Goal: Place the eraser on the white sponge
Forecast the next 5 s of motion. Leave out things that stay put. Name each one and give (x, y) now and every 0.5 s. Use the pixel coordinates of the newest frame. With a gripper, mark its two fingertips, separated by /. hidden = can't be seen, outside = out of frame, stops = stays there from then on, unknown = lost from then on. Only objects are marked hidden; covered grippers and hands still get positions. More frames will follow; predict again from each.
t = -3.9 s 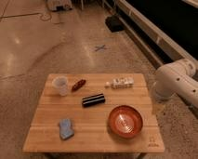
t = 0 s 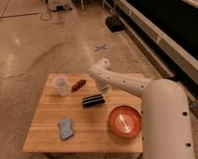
black eraser with white stripes: (93, 101) (93, 101) (93, 101) (89, 103) (84, 108) (79, 113) (76, 117) (74, 118) (74, 111) (68, 116) (66, 119)
blue-grey sponge: (66, 129) (66, 129) (66, 129) (66, 129) (66, 129) (66, 130) (64, 133) (62, 136) stops
robot's right gripper: (105, 100)/(98, 89) (102, 101)/(95, 90) (100, 102)/(93, 91) (92, 100)/(90, 97) (90, 103)/(88, 101) (82, 110)/(81, 107) (79, 112)/(77, 109) (78, 114)/(75, 109) (78, 105)/(77, 103) (71, 109)/(70, 108) (72, 113)/(69, 110)

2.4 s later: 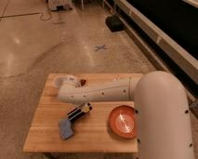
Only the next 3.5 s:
black eraser with white stripes: (80, 113) (77, 116) (74, 119) (74, 113) (69, 114) (66, 118) (67, 124) (64, 124)
blue-grey sponge: (66, 129) (64, 132) (62, 136) stops
robot's right gripper: (83, 109)/(81, 106) (79, 111)/(77, 109) (78, 115)/(74, 110) (78, 106)/(77, 105) (73, 108)/(72, 106) (71, 112)/(69, 109) (74, 119)/(69, 114) (74, 122)/(61, 110)

